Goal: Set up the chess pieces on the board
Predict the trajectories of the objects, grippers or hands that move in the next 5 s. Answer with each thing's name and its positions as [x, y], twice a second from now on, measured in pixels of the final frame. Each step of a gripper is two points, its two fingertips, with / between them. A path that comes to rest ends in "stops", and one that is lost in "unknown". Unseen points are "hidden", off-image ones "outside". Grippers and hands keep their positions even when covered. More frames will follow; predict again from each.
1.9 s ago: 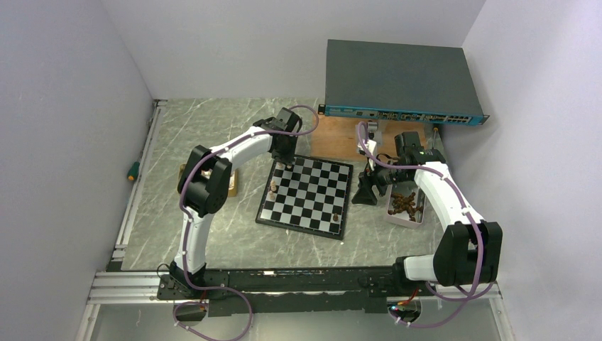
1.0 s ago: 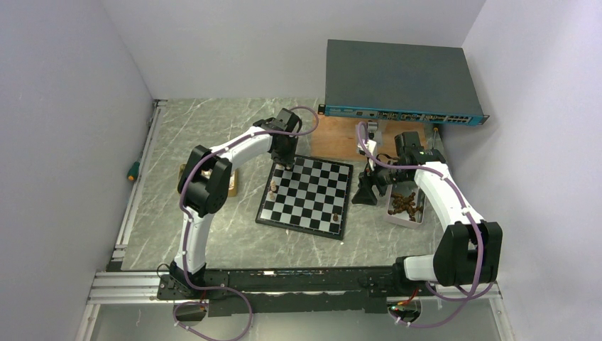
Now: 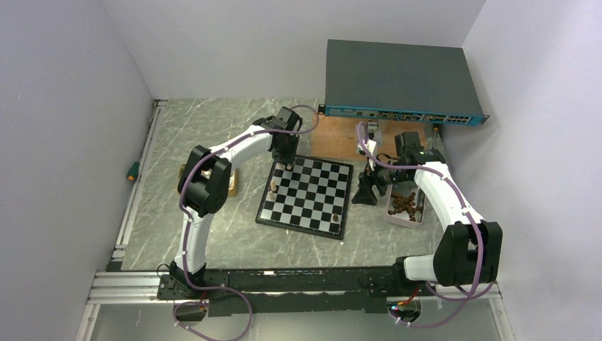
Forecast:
light wooden rook: hidden [219, 184] [219, 184] [219, 184] [219, 184] [219, 184] [218, 184] [214, 179] [209, 172] hidden hidden
robot's left gripper: [289, 165]/[294, 166] [287, 156]/[294, 157] [258, 140]/[279, 145] [205, 155]/[227, 154] [207, 171]/[218, 171] [210, 181]/[218, 181] [214, 182]/[219, 183] [214, 182]/[214, 182] [210, 171]/[210, 171] [242, 168]/[242, 168] [283, 188]/[283, 188]
robot's right gripper: [352, 201]/[358, 186] [352, 201]/[358, 186] [352, 201]/[358, 186] [350, 204]/[354, 187] [349, 204]/[353, 188] [349, 203]/[352, 187] [349, 202]/[352, 187] [349, 202]/[352, 187] [349, 202]/[352, 187] [348, 202]/[351, 186] [344, 197]/[345, 179]

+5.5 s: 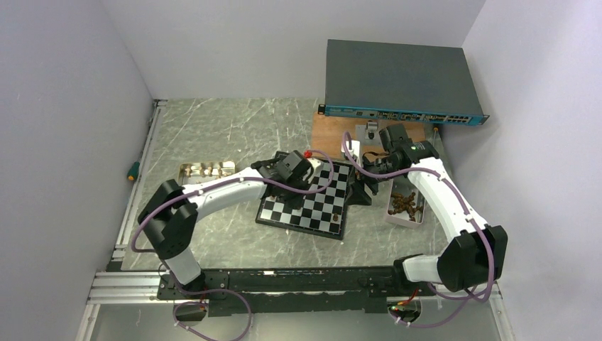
robot's left gripper: [299, 207]/[299, 207] [291, 207]/[291, 207] [272, 214]/[272, 214] [264, 214]/[264, 214] [267, 212]/[267, 212] [267, 213]/[267, 213] [267, 212]/[268, 213] [265, 210]/[271, 212] [260, 191]/[279, 197] [220, 169]/[240, 170] [191, 172]/[209, 167]

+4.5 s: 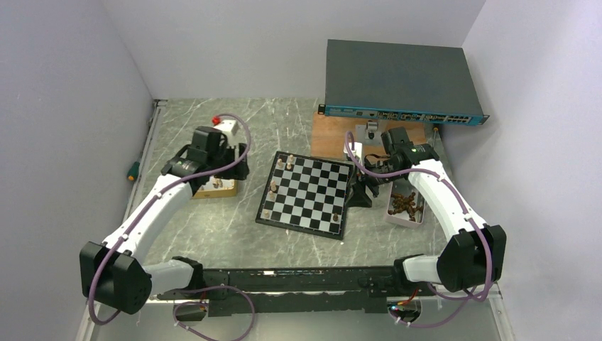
robot's left gripper: [228, 169]/[249, 171] [194, 171]/[212, 167] [190, 173]/[205, 168] [194, 178]/[203, 175] [194, 181]/[202, 178] [196, 182]/[201, 180] [197, 181]/[201, 180] [198, 181]/[198, 181] [196, 170]/[196, 170] [222, 173]/[222, 173] [256, 187]/[256, 187]

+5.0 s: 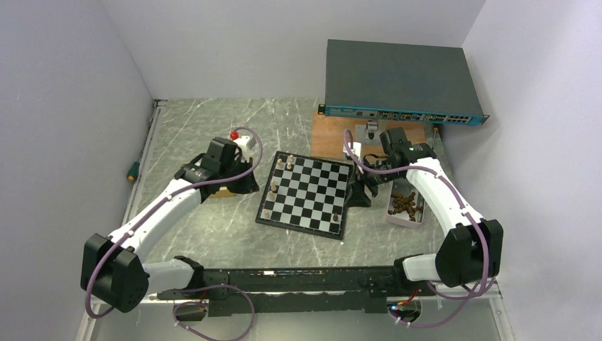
robot's left gripper: [258, 188]/[258, 188] [266, 198]/[266, 198] [267, 201]/[267, 201] [270, 200]/[270, 200] [269, 201]/[269, 201] [271, 199]/[271, 199] [271, 199]/[271, 199] [269, 200]/[271, 200] [267, 195]/[276, 197] [250, 173]/[272, 177] [210, 169]/[227, 166]

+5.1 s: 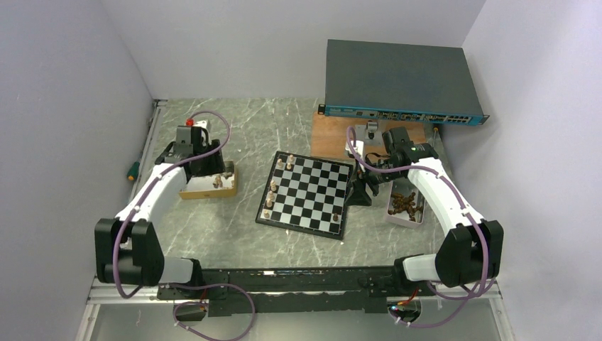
light wooden pawn: [217, 182] [217, 182] [217, 182] [217, 181] [214, 175] hidden hidden [293, 205] stops
robot's left gripper: [210, 171]/[225, 168] [216, 180]/[223, 179] [218, 179]/[223, 178] [218, 179]/[218, 179] [220, 169]/[220, 169] [275, 184]/[275, 184] [295, 198]/[295, 198] [294, 204]/[294, 204] [290, 201]/[298, 205] [257, 171]/[279, 178] [205, 169]/[234, 170]
robot's right gripper: [345, 203]/[348, 186] [345, 203]/[348, 187] [345, 203]/[348, 187] [345, 203]/[348, 187] [345, 204]/[347, 187] [337, 204]/[337, 186] [336, 204]/[337, 186] [335, 204]/[336, 186] [330, 212]/[328, 193] [318, 216]/[308, 195] [302, 214]/[295, 197]

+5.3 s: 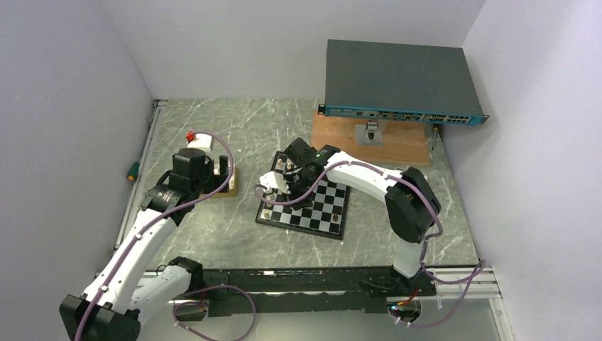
robot's right gripper: [295, 209]/[291, 195] [293, 207]/[291, 199] [292, 207]/[291, 202] [287, 198]/[286, 197] [284, 177]/[284, 176] [287, 172]/[288, 171] stops

